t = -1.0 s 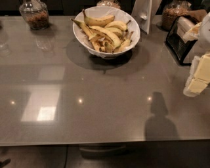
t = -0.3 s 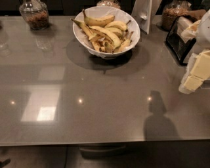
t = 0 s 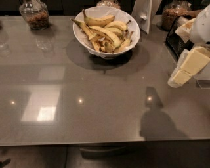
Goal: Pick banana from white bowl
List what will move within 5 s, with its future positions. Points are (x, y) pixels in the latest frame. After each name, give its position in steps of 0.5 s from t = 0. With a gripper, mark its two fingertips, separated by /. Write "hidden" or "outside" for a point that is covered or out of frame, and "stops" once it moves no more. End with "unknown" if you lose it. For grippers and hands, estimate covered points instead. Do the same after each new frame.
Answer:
robot gripper with yellow fingers: (172, 84)/(176, 32) (151, 69)/(162, 27) (133, 54)/(147, 22) (117, 41)/(132, 17) (108, 39)/(124, 18) (102, 42)/(119, 21) (95, 40)/(115, 25) (100, 37)/(119, 28) (103, 35)/(122, 30) (104, 37)/(123, 33) (103, 40)/(121, 36)

